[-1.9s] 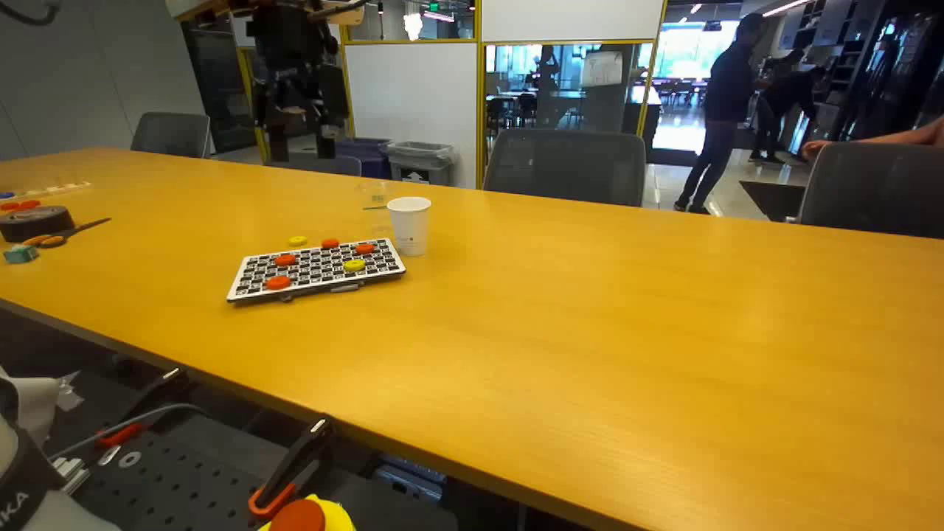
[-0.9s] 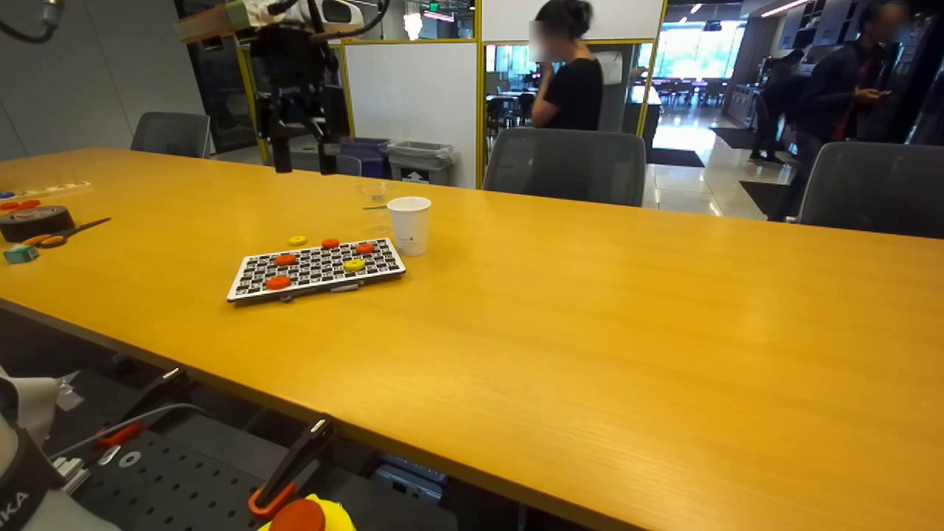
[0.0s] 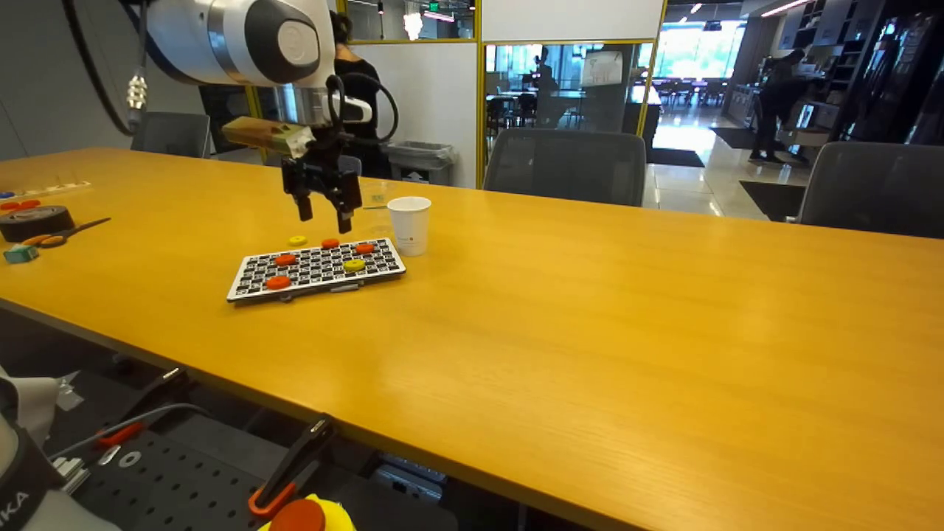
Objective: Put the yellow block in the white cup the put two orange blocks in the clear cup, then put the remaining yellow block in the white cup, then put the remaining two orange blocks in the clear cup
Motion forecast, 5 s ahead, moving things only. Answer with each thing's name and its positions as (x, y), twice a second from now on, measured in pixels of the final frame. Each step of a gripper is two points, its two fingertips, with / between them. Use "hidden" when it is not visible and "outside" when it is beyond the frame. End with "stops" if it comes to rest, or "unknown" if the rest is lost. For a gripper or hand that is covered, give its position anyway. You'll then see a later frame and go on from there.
yellow round block: (354, 265) (354, 265) (354, 265) (354, 265) (354, 265) (354, 265) (356, 265) (356, 261) (358, 235) (375, 196) (399, 189)
gripper: (345, 232)/(308, 221) (353, 254)/(319, 243) (368, 266)/(335, 256) (376, 271)/(343, 261) (376, 271)/(343, 261) (372, 270)/(338, 261) (369, 269)/(347, 264) (365, 269)/(350, 265) (367, 238)/(352, 235) (383, 194)/(369, 191) (413, 190)/(398, 187)

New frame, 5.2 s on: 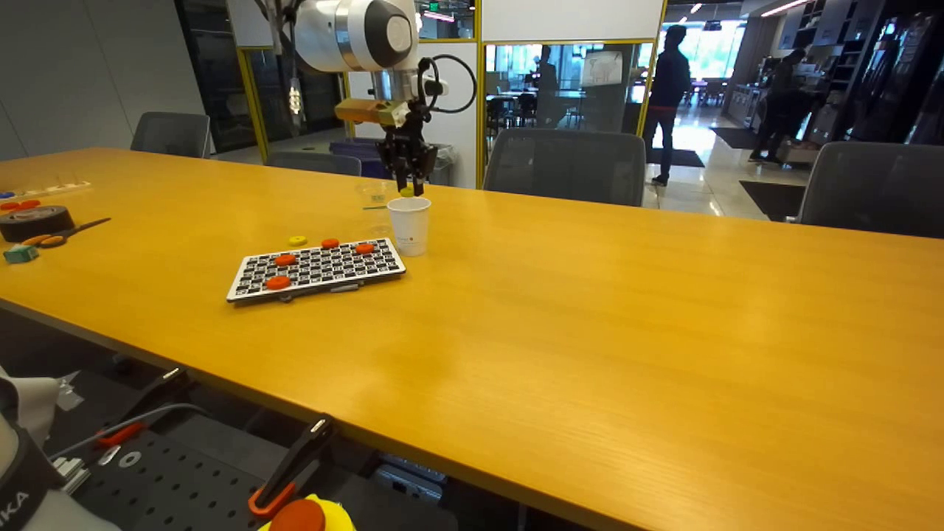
gripper: (419, 195)/(404, 192) (418, 201)/(403, 198) (422, 197)/(391, 191) (382, 202)/(349, 195) (340, 220)/(311, 209) (355, 237)/(330, 224) (371, 247)/(349, 235) (378, 251)/(357, 240) (381, 254)/(360, 243) stops

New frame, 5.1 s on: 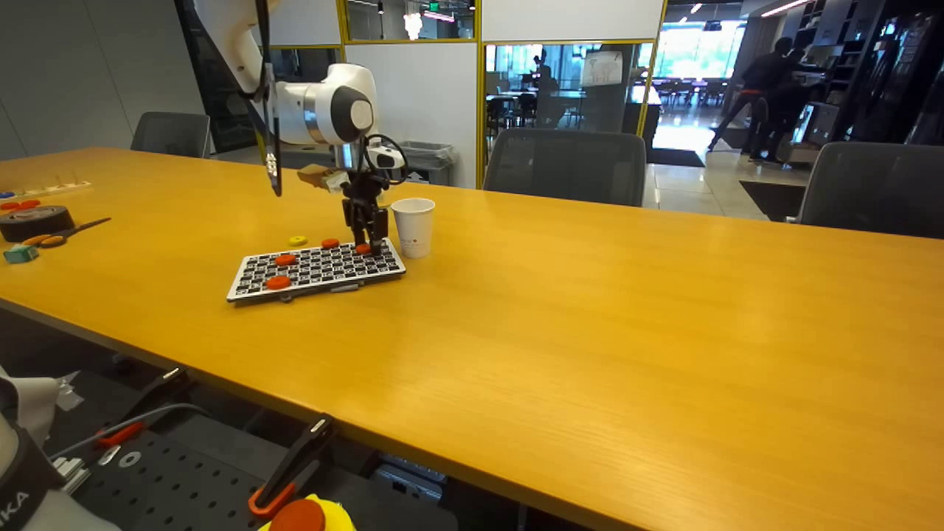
orange round block: (364, 249) (362, 249) (355, 216) (349, 183) (357, 182) (365, 182) (373, 188) (378, 222) stops
gripper: (376, 255)/(361, 248) (370, 254)/(361, 249) (359, 222)/(349, 219) (357, 185)/(346, 183) (368, 179)/(357, 177) (385, 181)/(373, 179) (382, 186)/(371, 183) (391, 184)/(367, 178) (378, 190)/(352, 185) (344, 223)/(316, 217) (333, 238)/(305, 232)

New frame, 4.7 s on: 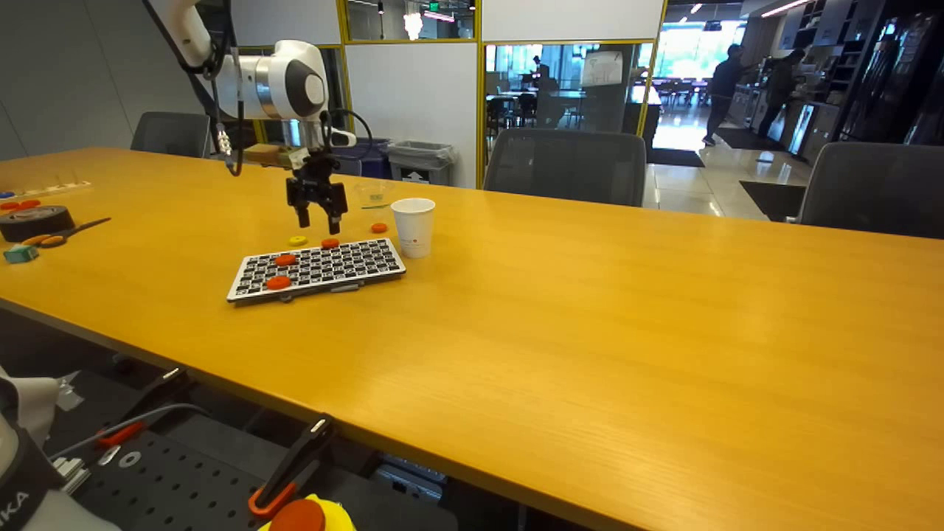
orange round block: (330, 243) (330, 243) (330, 243) (330, 243) (331, 243) (334, 242) (339, 221) (344, 194) (354, 181) (368, 180) (371, 185)
gripper: (335, 233)/(307, 227) (334, 240)/(306, 233) (336, 248)/(308, 242) (341, 245)/(314, 240) (345, 248)/(323, 243) (344, 245)/(331, 242) (349, 226)/(338, 225) (354, 192)/(341, 191) (364, 182)/(352, 182) (379, 181)/(367, 181) (382, 185)/(370, 186)

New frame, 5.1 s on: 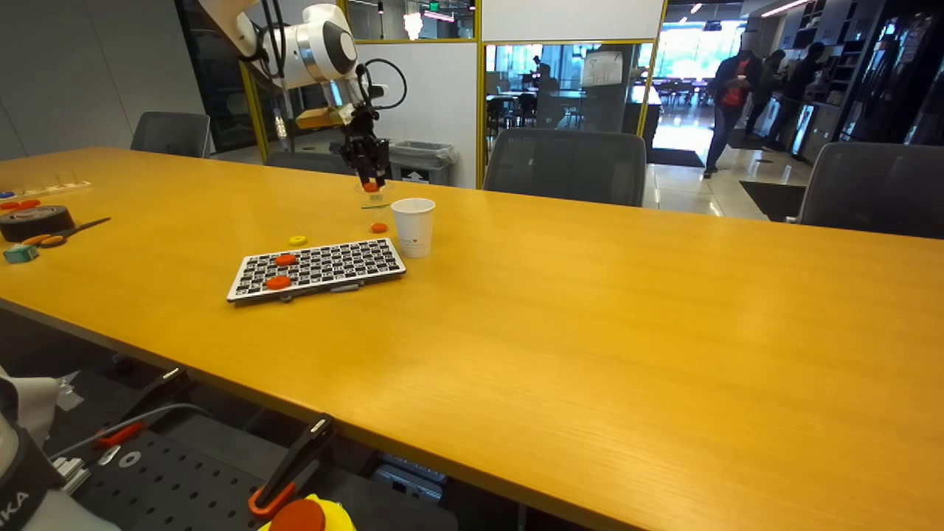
orange round block: (372, 186) (373, 200) (375, 213) (376, 223) stops
yellow round block: (298, 240) (298, 240) (298, 240) (298, 240) (298, 240) (298, 240) (298, 240) (298, 240) (298, 240) (304, 237) (327, 216)
gripper: (382, 185)/(369, 186) (387, 176)/(361, 177) (366, 176)/(339, 176) (321, 200)/(292, 195) (307, 224)/(279, 216) (306, 238)/(279, 229) (303, 242)/(276, 232) (306, 244)/(278, 235) (308, 243)/(290, 238) (309, 242)/(297, 238) (335, 218)/(323, 215)

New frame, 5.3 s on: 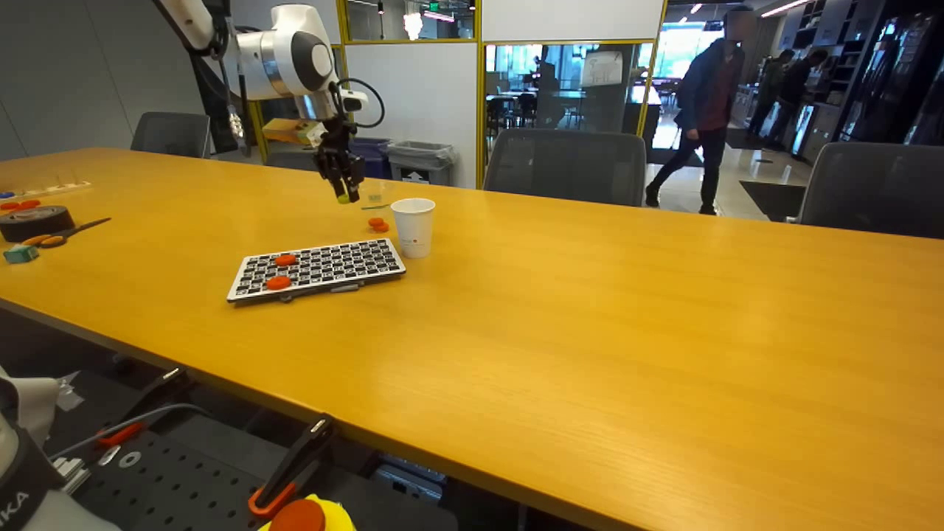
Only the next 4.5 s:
yellow round block: (345, 199) (370, 193) (393, 188) (400, 194) hidden hidden hidden hidden hidden hidden
gripper: (355, 200)/(343, 198) (386, 187)/(374, 185) (404, 191)/(392, 188) (410, 197)/(398, 194) (418, 198)/(403, 195) (423, 195)/(397, 189) (367, 214)/(339, 207) (310, 232)/(280, 223) (288, 247)/(256, 238) (292, 257)/(260, 248)

